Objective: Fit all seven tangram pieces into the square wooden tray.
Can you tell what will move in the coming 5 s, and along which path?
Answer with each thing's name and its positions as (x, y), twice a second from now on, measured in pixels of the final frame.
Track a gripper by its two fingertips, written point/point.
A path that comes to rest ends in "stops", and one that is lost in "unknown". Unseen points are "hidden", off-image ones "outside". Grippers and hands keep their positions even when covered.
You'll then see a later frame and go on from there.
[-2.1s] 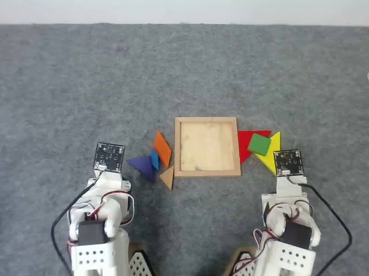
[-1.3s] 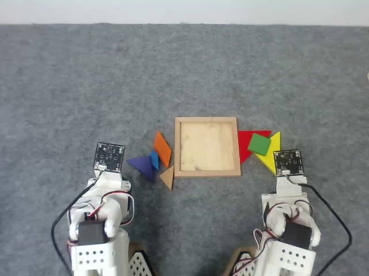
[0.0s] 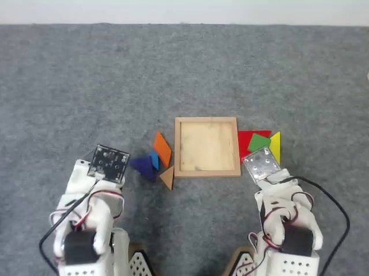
large yellow triangle: (272, 155) (272, 155) (272, 155) (286, 151) (298, 147) (302, 147) (302, 147) (299, 152) (298, 154) (297, 156) (296, 157)
green square: (259, 144) (259, 144) (259, 144) (266, 137) (272, 132) (275, 135) (274, 136) (272, 137) stops
left gripper: (101, 187)/(107, 189) (100, 151)/(106, 152) (100, 142)/(106, 141) (100, 143)/(106, 142) stops
right gripper: (268, 190)/(273, 187) (271, 168)/(276, 166) (263, 147)/(268, 144) (274, 141)/(279, 141) (284, 135)/(289, 137) (292, 125)/(297, 129) (287, 136)/(307, 145) (283, 143)/(313, 154) (280, 146)/(312, 155) (276, 144)/(308, 149) (274, 139)/(305, 143)

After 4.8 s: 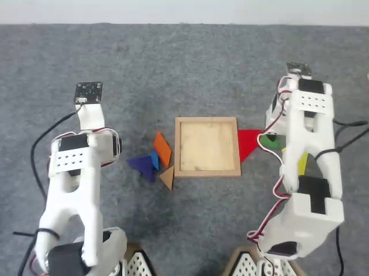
large yellow triangle: (296, 157) (296, 157) (296, 155) (296, 154) (294, 152) (291, 148) hidden hidden (204, 132) stops
right gripper: (272, 137)/(303, 140) (276, 142)/(308, 148) (278, 151)/(312, 158) (278, 150)/(312, 158) (278, 147)/(310, 156) (261, 141)/(287, 143) (223, 132)/(235, 118) (214, 137)/(219, 120) (204, 142)/(204, 122) stops

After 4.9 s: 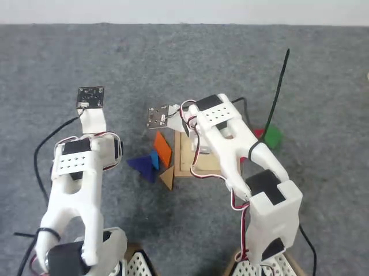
large red triangle: (250, 141) (250, 141) (250, 141) (250, 141) (250, 141) (250, 141) (251, 141) (256, 140) (258, 141) (261, 140) (263, 140)
green square: (271, 137) (271, 137) (271, 137) (271, 137) hidden hidden (272, 139) (276, 142) (278, 143) (282, 146) (289, 146)
right gripper: (203, 141)/(202, 121) (206, 143)/(205, 119) (216, 133)/(218, 112) (227, 127)/(232, 110) (238, 133)/(252, 124) (240, 134)/(258, 135) (237, 132)/(257, 142) (244, 130)/(262, 142) (243, 133)/(263, 145) (246, 132)/(267, 145) (257, 126)/(274, 138)

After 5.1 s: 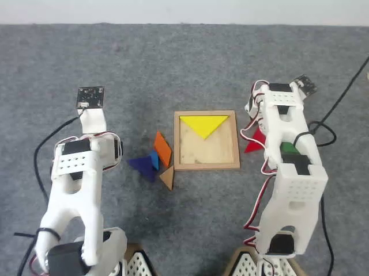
large red triangle: (263, 140) (257, 138) (252, 135) (250, 135) (254, 137) (263, 137) (268, 136) (269, 137) (270, 139) (272, 143) (273, 145)
right gripper: (259, 124)/(276, 136) (264, 123)/(280, 133) (269, 121)/(284, 129) (250, 120)/(268, 123) (241, 125)/(260, 126) (248, 129)/(269, 130) (254, 127)/(275, 132) (259, 123)/(277, 134) (261, 124)/(280, 137) (262, 128)/(281, 141) (264, 130)/(284, 143)

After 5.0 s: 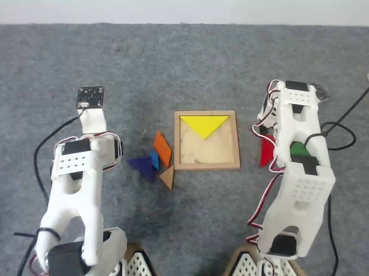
large red triangle: (273, 145) (252, 129) (247, 124) (247, 127) (254, 130) (250, 133) (227, 136) (205, 139) (188, 139) (185, 138) (190, 140)
right gripper: (264, 130)/(284, 143) (261, 130)/(276, 137) (247, 116)/(259, 121) (243, 115)/(253, 119) (250, 122)/(260, 126) (245, 128)/(256, 133) (223, 133)/(233, 135) (201, 137)/(209, 137) (184, 138)/(192, 137) (177, 135)/(187, 135) (175, 137)/(187, 135)

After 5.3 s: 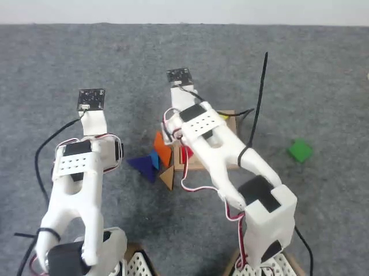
orange parallelogram: (163, 149) (163, 149) (163, 149) (163, 149) (162, 146) (161, 136) (161, 136) (159, 134) (157, 125) (155, 124) (153, 123)
left gripper: (102, 150)/(108, 150) (102, 150)/(108, 150) (113, 146)/(119, 146) (140, 141)/(145, 144) (155, 154)/(160, 157) (141, 138)/(149, 142) (146, 129)/(163, 139) (149, 130)/(168, 142) (134, 123)/(149, 129) (141, 120)/(155, 129) (147, 117)/(159, 129)
right gripper: (172, 139)/(185, 137) (174, 139)/(187, 136) (199, 143)/(210, 141) (249, 154)/(257, 152) (260, 162)/(266, 161) stops

